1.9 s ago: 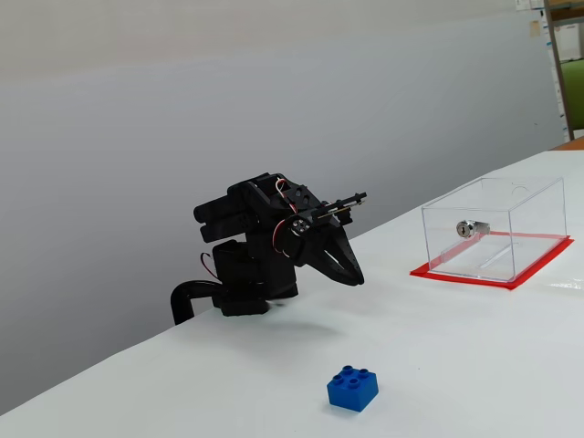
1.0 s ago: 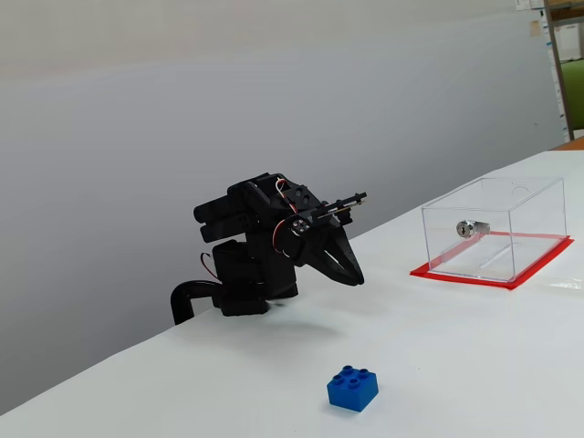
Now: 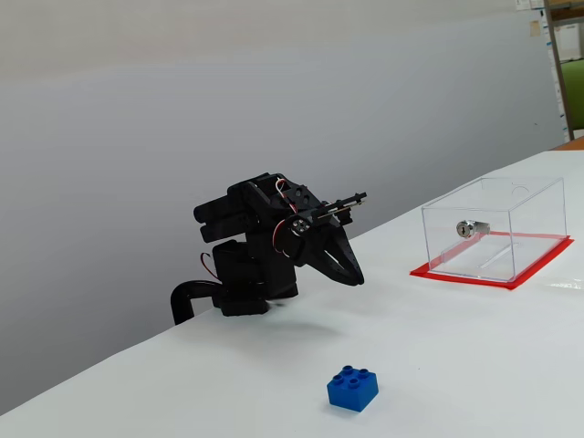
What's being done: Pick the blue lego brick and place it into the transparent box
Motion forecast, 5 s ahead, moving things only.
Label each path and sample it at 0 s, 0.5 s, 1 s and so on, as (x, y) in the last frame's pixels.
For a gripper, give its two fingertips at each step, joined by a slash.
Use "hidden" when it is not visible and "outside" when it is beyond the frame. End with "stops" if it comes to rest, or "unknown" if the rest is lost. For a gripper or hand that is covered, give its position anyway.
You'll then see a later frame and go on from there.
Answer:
gripper: (358, 302)/(358, 302) (358, 302)/(358, 302) (358, 302)/(358, 302) (358, 302)/(358, 302) (358, 302)/(358, 302) (358, 302)/(358, 302) (358, 302)/(358, 302) (358, 294)/(358, 294) (357, 272)/(357, 273) (307, 299)/(307, 299) (302, 301)/(301, 301)

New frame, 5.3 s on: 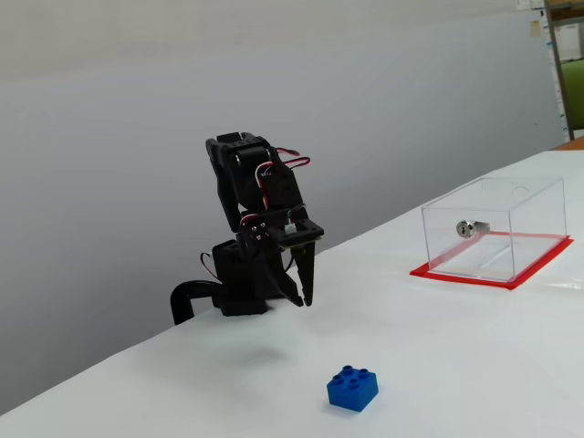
blue lego brick: (352, 389) (352, 389) (352, 389) (352, 389) (352, 389) (352, 389) (352, 389) (352, 389) (357, 388) (357, 335) (352, 248)
gripper: (306, 304)/(306, 304) (341, 293)/(341, 294) (343, 295)/(340, 296) (345, 326)/(323, 331) (356, 340)/(328, 346) (364, 361)/(333, 365) (372, 380)/(340, 382) (371, 403)/(340, 402) (374, 406)/(349, 405) (375, 406)/(353, 405) (372, 309)/(348, 317)

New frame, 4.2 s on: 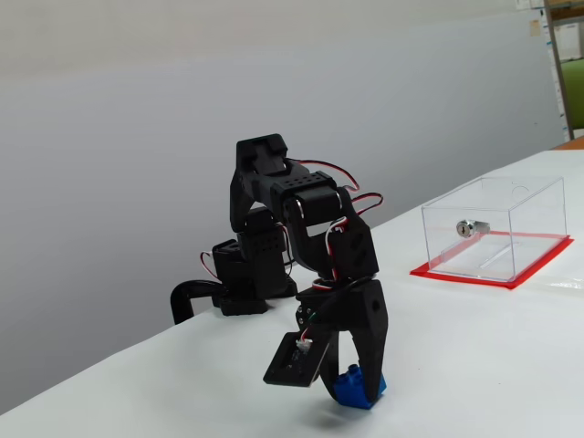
blue lego brick: (360, 387) (355, 300) (350, 213) (345, 126) (400, 120) (456, 113) (491, 125) (492, 143) (498, 207) (504, 249) (505, 250)
gripper: (375, 406)/(353, 405) (375, 388)/(353, 389) (366, 252)/(342, 264) (374, 122)/(352, 132) (437, 73)/(429, 73) (474, 70)/(479, 67) (498, 127)/(507, 126) (495, 137)/(504, 136) (495, 137)/(511, 135) (495, 137)/(511, 135) (494, 136)/(496, 136)

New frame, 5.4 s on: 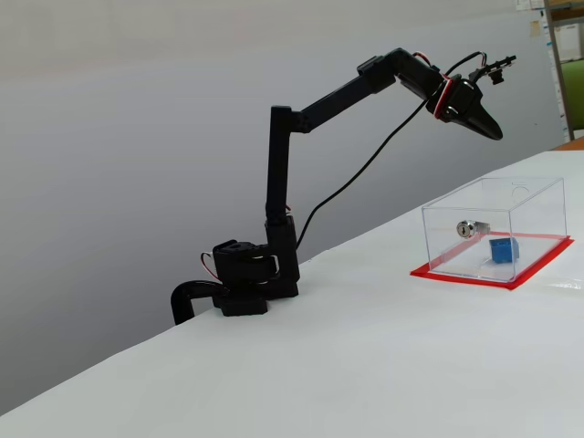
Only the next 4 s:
gripper: (499, 137)/(499, 137) (467, 153)/(467, 153) (401, 189)/(401, 189) (369, 238)/(369, 238) (370, 290)/(370, 290) (360, 301)/(360, 301) stops

